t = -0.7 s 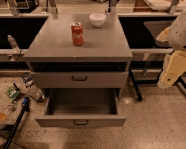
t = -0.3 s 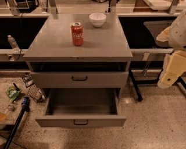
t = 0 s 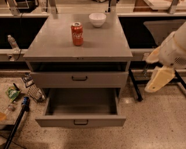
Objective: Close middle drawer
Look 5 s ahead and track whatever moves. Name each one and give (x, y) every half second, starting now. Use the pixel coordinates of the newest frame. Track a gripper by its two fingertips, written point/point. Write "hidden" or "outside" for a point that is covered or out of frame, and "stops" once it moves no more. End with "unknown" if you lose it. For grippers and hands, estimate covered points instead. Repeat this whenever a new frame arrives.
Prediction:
gray drawer with black handle: (81, 107) (81, 107) (81, 107) (81, 107) (81, 107) (81, 107) (81, 107) (81, 107) (81, 107) (81, 105) (81, 102)
robot gripper: (147, 61)/(147, 91) (135, 91)/(136, 102) (127, 106)/(128, 111) (122, 112)/(122, 116) (116, 116)/(116, 119) (110, 119)/(110, 122) (103, 125)/(104, 127) (101, 124)/(101, 127) (99, 122)/(100, 125) (98, 120)/(99, 123) (98, 116)/(99, 119)

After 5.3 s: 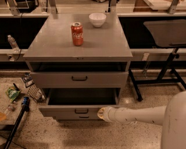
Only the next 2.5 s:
gray drawer with black handle: (82, 100) (82, 97) (82, 95) (82, 94) stops
robot gripper: (98, 113)/(99, 116) (98, 109)/(98, 112) (97, 106)/(98, 109) (98, 104)/(99, 107) (99, 104)/(100, 107) (99, 106)/(99, 109)

